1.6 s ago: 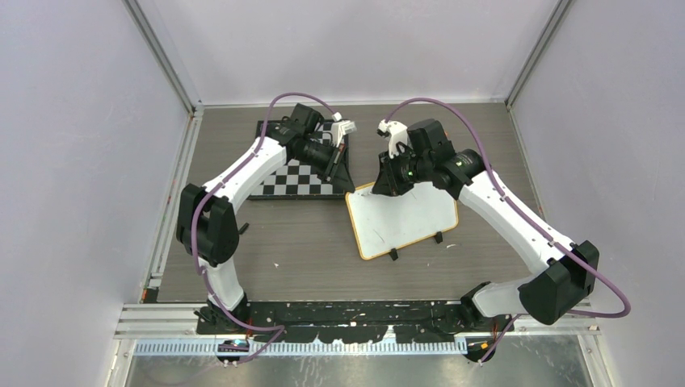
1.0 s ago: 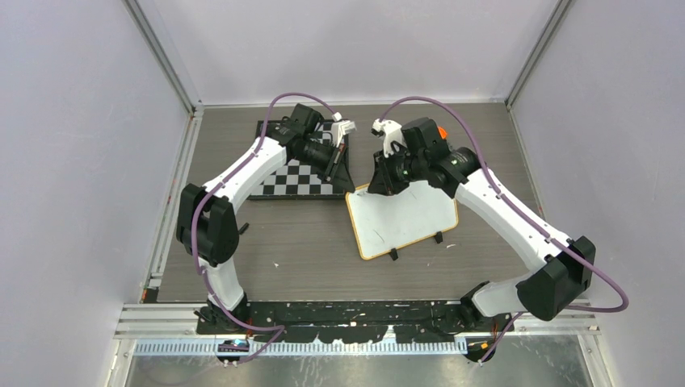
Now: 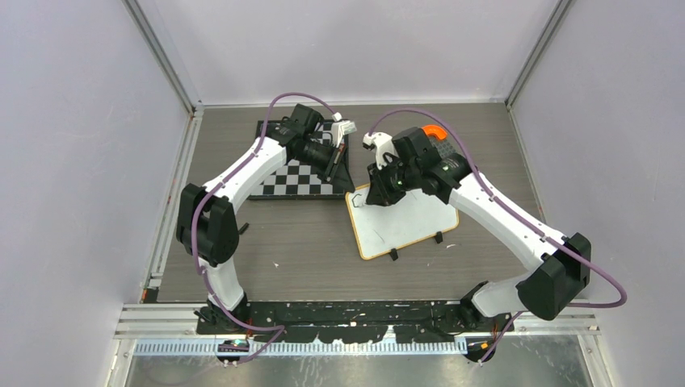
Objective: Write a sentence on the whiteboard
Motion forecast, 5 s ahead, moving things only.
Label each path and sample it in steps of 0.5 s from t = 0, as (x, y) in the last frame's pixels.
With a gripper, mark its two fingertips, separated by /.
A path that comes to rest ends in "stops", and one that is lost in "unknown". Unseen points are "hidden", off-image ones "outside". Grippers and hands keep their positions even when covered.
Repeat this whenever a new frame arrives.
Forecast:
marker pen: (367, 202) (368, 200) (369, 198) (370, 200) (372, 204) (378, 196) (374, 196) (377, 199) (378, 195) (380, 192) (384, 190)
robot's right gripper: (370, 200)/(372, 198) (372, 199)/(374, 197) (372, 196)/(374, 194) (373, 196)/(375, 195) (375, 203)/(377, 201) (380, 194)/(382, 193) (377, 194)/(379, 192) (380, 198)/(382, 196) (382, 193)/(384, 192) (379, 193)/(381, 191) (388, 188)/(390, 187)

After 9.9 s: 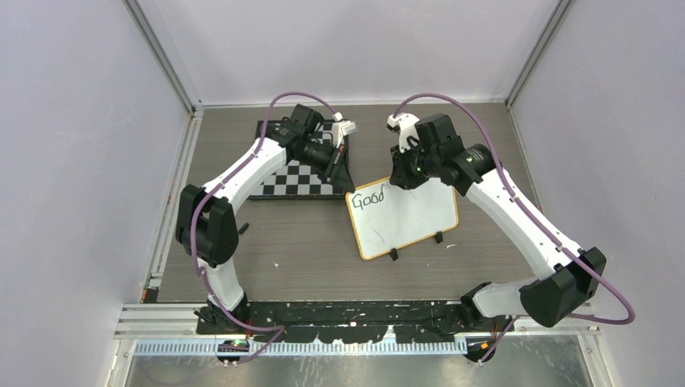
robot's right gripper: (394, 180)/(396, 179) (394, 184)/(396, 182) (396, 194)/(398, 192) (397, 194)/(399, 192) (404, 185)/(406, 184) stops

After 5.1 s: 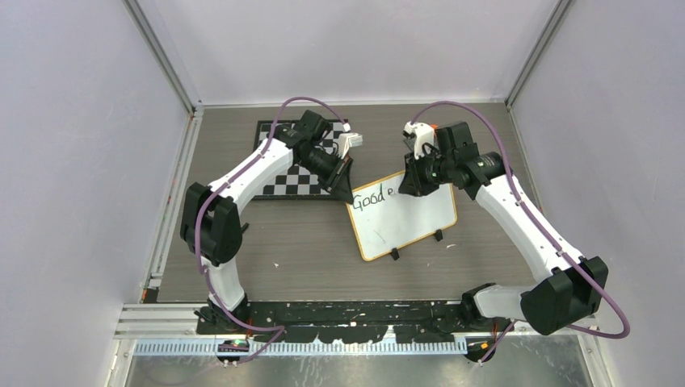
marker pen: (399, 190) (402, 192) (404, 191) (405, 187) (404, 185) (404, 188) (404, 186) (407, 185) stops
robot's right gripper: (402, 189)/(404, 188) (404, 191)/(407, 190) (407, 191)/(409, 190) (408, 186)/(410, 185) (407, 183)/(409, 182) (407, 189)/(410, 188) (407, 184)/(410, 183) (411, 182)/(413, 181) (413, 187)/(415, 186) (413, 183)/(415, 182) (415, 182)/(418, 181)

